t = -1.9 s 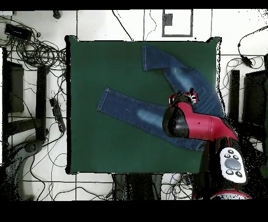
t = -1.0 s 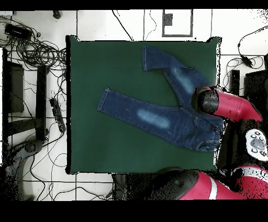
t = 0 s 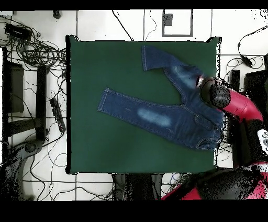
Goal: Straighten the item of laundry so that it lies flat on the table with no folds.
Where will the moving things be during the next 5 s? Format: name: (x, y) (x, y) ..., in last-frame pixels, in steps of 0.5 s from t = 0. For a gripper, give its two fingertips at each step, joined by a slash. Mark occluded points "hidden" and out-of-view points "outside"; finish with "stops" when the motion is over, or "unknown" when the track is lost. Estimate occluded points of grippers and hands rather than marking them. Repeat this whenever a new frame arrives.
gripper: (201, 78)/(209, 79) (200, 74)/(208, 76) (196, 76)/(204, 77) (191, 77)/(199, 78) (188, 75)/(197, 75) (187, 77)/(195, 75) (188, 72)/(197, 70) (192, 67)/(202, 65) (189, 67)/(198, 67) (187, 67)/(195, 66) (181, 60)/(190, 60)

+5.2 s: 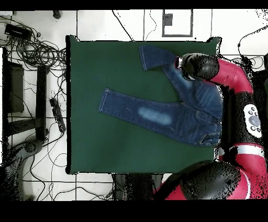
blue jeans: (173, 103) (173, 102) (173, 102) (173, 101) (174, 101) (174, 100) (176, 99) (177, 97) (177, 97) (177, 96) (177, 94)
gripper: (179, 61)/(187, 61) (172, 63)/(179, 64) (173, 60)/(180, 61) (178, 51)/(186, 51) (176, 47)/(184, 45) (179, 46)/(187, 45) (185, 41)/(193, 41) (187, 39)/(195, 38) (186, 37)/(194, 37) (184, 34)/(192, 34) (174, 29)/(183, 27)

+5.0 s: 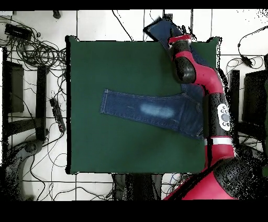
gripper: (173, 27)/(181, 25) (165, 19)/(174, 15) (162, 32)/(170, 27) (164, 54)/(172, 50) (170, 54)/(177, 50) (170, 53)/(178, 51) (174, 53)/(178, 53) (176, 56)/(176, 56) (175, 55)/(175, 55) (175, 47)/(175, 47) (174, 45)/(174, 45)

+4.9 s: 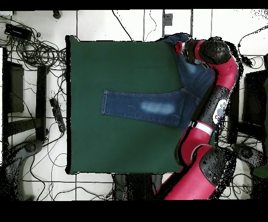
blue jeans: (179, 93) (179, 92) (178, 92) (177, 92) (177, 92) (176, 92) (175, 92) (174, 92) (172, 91) (171, 92) (170, 93)
gripper: (174, 45)/(174, 45) (173, 45)/(174, 45) (170, 46)/(170, 46) (167, 47)/(167, 47) (163, 49)/(163, 49) (158, 53)/(158, 53) (155, 56)/(155, 56) (151, 59)/(151, 59) (145, 66)/(145, 66) (143, 72)/(143, 72) (141, 77)/(141, 77)

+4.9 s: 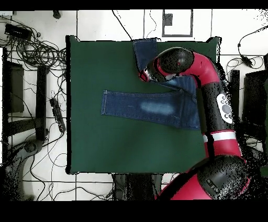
gripper: (141, 77)/(141, 77) (142, 78)/(142, 78) (139, 82)/(142, 79) (133, 85)/(139, 81) (136, 71)/(143, 67) (151, 45)/(159, 41) (156, 39)/(164, 37) (146, 45)/(153, 44) (144, 43)/(151, 42) (145, 47)/(153, 46) (153, 52)/(153, 52)

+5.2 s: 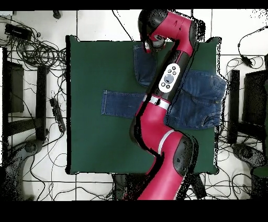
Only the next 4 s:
blue jeans: (170, 94) (169, 94) (169, 93) (168, 90) (166, 90) (165, 89) (164, 87) (161, 83) (160, 84)
gripper: (154, 54)/(154, 54) (154, 57)/(154, 57) (150, 48)/(150, 48) (137, 35)/(137, 35) (124, 40)/(124, 40) (116, 46)/(116, 46) (113, 38)/(113, 38) (109, 27)/(109, 27) (108, 35)/(108, 35)

